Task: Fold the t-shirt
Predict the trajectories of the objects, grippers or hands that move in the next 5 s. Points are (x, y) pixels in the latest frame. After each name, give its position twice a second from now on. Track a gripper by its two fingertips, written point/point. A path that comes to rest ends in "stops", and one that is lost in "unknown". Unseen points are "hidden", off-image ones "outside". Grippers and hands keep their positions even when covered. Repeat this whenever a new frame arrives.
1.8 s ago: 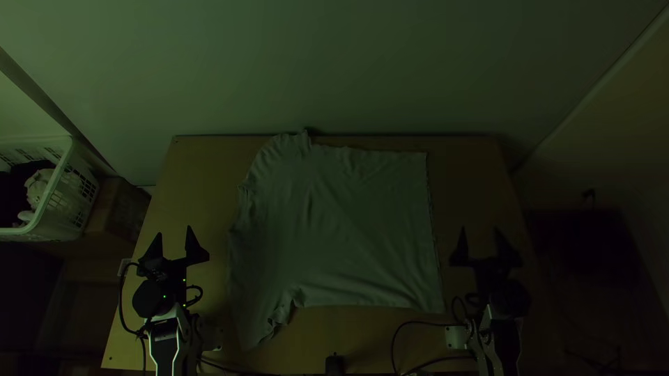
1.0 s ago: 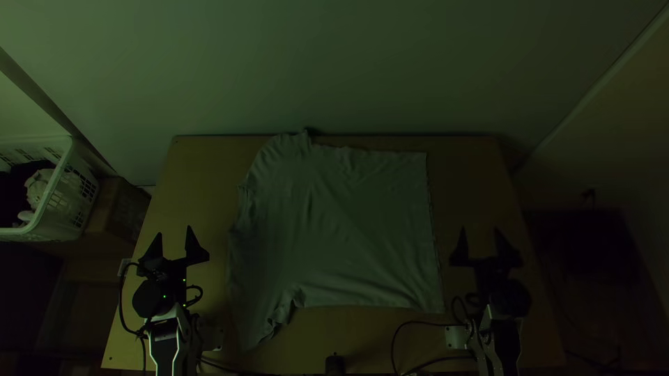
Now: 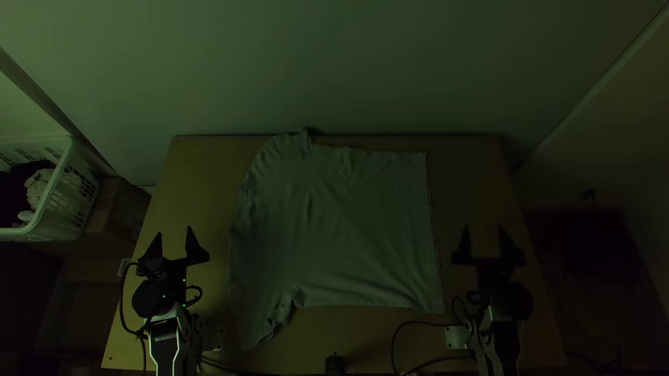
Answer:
robot's left gripper: (160, 233)/(193, 226) (130, 202)/(170, 196) (107, 132)/(153, 128) (143, 71)/(185, 70) (193, 77)/(228, 79) (225, 104)/(253, 107) (242, 134)/(266, 136) (247, 144)/(271, 147) (252, 145)/(275, 150) (250, 140)/(274, 144) (251, 133)/(276, 137)
robot's right gripper: (464, 223)/(499, 225) (470, 215)/(511, 213) (485, 165)/(533, 160) (488, 96)/(536, 93) (461, 85)/(500, 83) (437, 109)/(468, 109) (425, 125)/(453, 126) (423, 136)/(450, 138) (423, 142)/(449, 145) (415, 150)/(439, 154) (407, 151)/(431, 154)

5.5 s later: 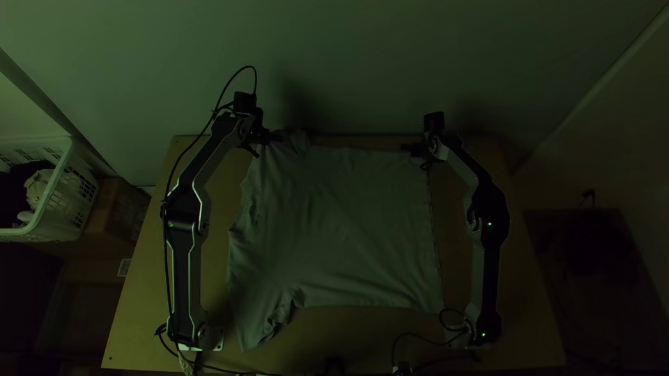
light grey t-shirt: (328, 231) (328, 231) (328, 233) (328, 236) (328, 244) (328, 248) stops
robot's left gripper: (251, 134)/(276, 138) (247, 133)/(272, 137) (240, 147)/(264, 148) (238, 153)/(259, 154) (244, 170)/(244, 170) (241, 189)/(241, 189) (228, 209)/(255, 212) (229, 207)/(256, 211) (218, 244)/(247, 249) (209, 293)/(241, 288) (216, 307)/(247, 304)
robot's right gripper: (407, 150)/(430, 153) (411, 144)/(435, 147) (412, 147)/(437, 150) (418, 152)/(444, 154) (419, 170)/(447, 171) (420, 194)/(447, 194) (416, 215)/(443, 213) (425, 222)/(454, 219) (435, 247)/(466, 243) (436, 263)/(468, 260) (435, 267)/(466, 264)

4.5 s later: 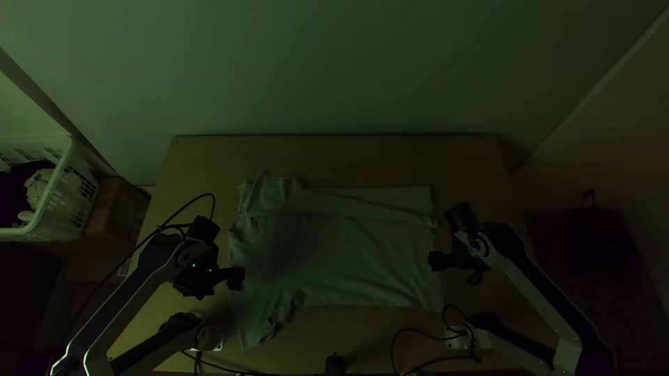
light grey t-shirt: (328, 251) (328, 251) (328, 250) (327, 250) (327, 250) (327, 249) (327, 243) (326, 233) (326, 222) (326, 213) (326, 212)
robot's left gripper: (209, 293)/(241, 288) (216, 307)/(247, 304) (221, 307)/(252, 312) (222, 299)/(252, 303) (220, 294)/(251, 297) (220, 292)/(250, 294) (218, 282)/(248, 283) (212, 250)/(242, 249) (229, 216)/(229, 216) (235, 200)/(235, 200) (225, 183)/(251, 182)
robot's right gripper: (436, 263)/(468, 260) (435, 267)/(466, 264) (433, 275)/(464, 274) (431, 290)/(461, 289) (427, 309)/(456, 305) (422, 316)/(450, 308) (423, 301)/(452, 294) (426, 269)/(455, 264) (423, 238)/(451, 235) (416, 211)/(443, 210) (417, 195)/(444, 195)

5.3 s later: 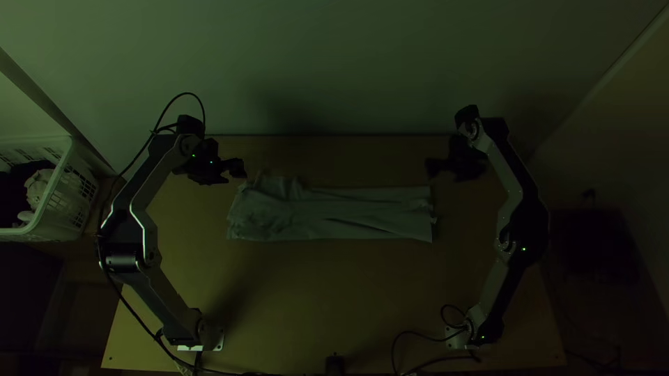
light grey t-shirt: (326, 211) (326, 211) (326, 211) (326, 211) (327, 211) (321, 211) (287, 210) (250, 206) (255, 204) (284, 206) (293, 207)
robot's left gripper: (224, 181)/(248, 176) (214, 194)/(231, 186) (219, 206)/(232, 200) (231, 215)/(244, 209) (257, 210)/(273, 207) (259, 210)/(279, 209) (210, 205)/(231, 200) (163, 194)/(189, 191) (198, 178)/(226, 184) (249, 178)/(277, 185) (289, 186)/(315, 198)
robot's right gripper: (427, 178)/(453, 180) (436, 161)/(465, 166) (438, 163)/(467, 166) (440, 166)/(470, 170) (442, 169)/(472, 173) (442, 177)/(471, 181) (439, 183)/(468, 186) (441, 180)/(470, 185) (450, 182)/(479, 188) (459, 195)/(488, 202) (462, 205)/(490, 212)

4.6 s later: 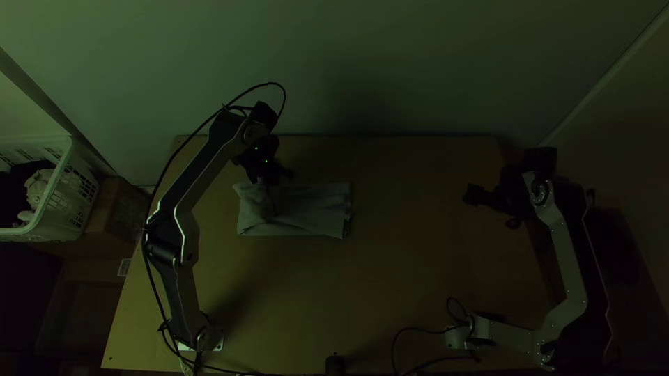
robot's left gripper: (259, 179)/(287, 187) (299, 188)/(324, 200) (329, 188)/(354, 193) (287, 146)/(314, 149) (189, 114)/(220, 111) (114, 125)/(152, 118) (100, 166)/(141, 158) (130, 209)/(168, 203) (167, 227)/(200, 224) (172, 234)/(203, 230) (172, 234)/(203, 230)
robot's right gripper: (460, 197)/(489, 204) (461, 207)/(489, 215) (451, 212)/(479, 218) (463, 177)/(493, 182) (493, 131)/(529, 135) (525, 127)/(571, 129) (523, 160)/(574, 160) (493, 202)/(538, 203) (484, 223)/(522, 227) (513, 235)/(548, 250) (513, 235)/(548, 250)

